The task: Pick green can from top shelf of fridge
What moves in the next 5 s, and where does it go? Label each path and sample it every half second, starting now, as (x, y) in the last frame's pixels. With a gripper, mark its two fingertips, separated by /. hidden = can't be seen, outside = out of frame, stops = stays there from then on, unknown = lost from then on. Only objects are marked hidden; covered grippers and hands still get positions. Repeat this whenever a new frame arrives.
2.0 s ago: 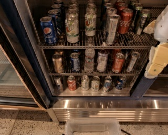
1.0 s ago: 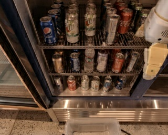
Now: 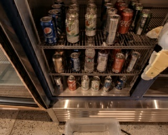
robot gripper: (144, 78)/(147, 35) (144, 82)/(151, 38) (141, 83)/(150, 40) (138, 82)/(150, 40) (130, 78)/(150, 40) (125, 74)/(149, 38) (121, 71)/(147, 38) (121, 70)/(148, 38) (119, 67)/(149, 38) (117, 64)/(148, 37) (117, 60)/(149, 38)

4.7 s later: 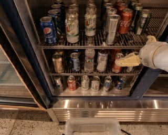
robot gripper: (116, 62)/(148, 37) (118, 58)/(150, 38) (121, 54)/(149, 39) (123, 51)/(148, 38) (121, 50)/(152, 35) (120, 49)/(156, 32) (120, 48)/(157, 31) (120, 45)/(156, 30) (121, 42)/(154, 29) (121, 41)/(153, 29) (121, 40)/(152, 28)

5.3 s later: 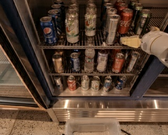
robot gripper: (121, 40)/(151, 28) (123, 43)/(155, 29) (124, 46)/(158, 30) (126, 51)/(161, 33) (129, 57)/(163, 37) (131, 63)/(166, 40) (133, 61)/(160, 43) (132, 61)/(161, 43) (130, 60)/(158, 42) (126, 58)/(153, 39) (126, 55)/(149, 40)

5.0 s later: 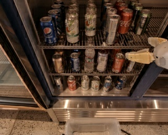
robot gripper: (126, 55)/(149, 40) (126, 55)/(148, 40) (126, 55)/(148, 40) (125, 50)/(147, 38) (124, 48)/(145, 37) (123, 46)/(143, 36) (121, 46)/(144, 36) (125, 43)/(139, 37) (127, 42)/(137, 38) (125, 43)/(138, 38) (122, 46)/(144, 36)

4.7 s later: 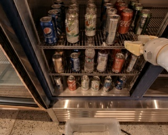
robot gripper: (125, 43)/(139, 37) (120, 47)/(147, 35) (122, 45)/(143, 36) (128, 42)/(135, 39) (126, 43)/(138, 38) (123, 45)/(142, 36) (126, 43)/(138, 38) (120, 47)/(147, 35) (117, 50)/(155, 33) (116, 47)/(154, 32) (115, 45)/(152, 31)

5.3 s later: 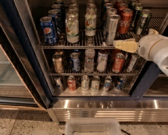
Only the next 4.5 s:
robot gripper: (114, 44)/(150, 31) (117, 40)/(147, 30) (121, 37)/(149, 27) (126, 35)/(154, 26) (127, 34)/(151, 26) (126, 33)/(150, 24) (124, 31)/(148, 23) (126, 29)/(149, 21) (128, 28)/(148, 21) (128, 27)/(147, 21)

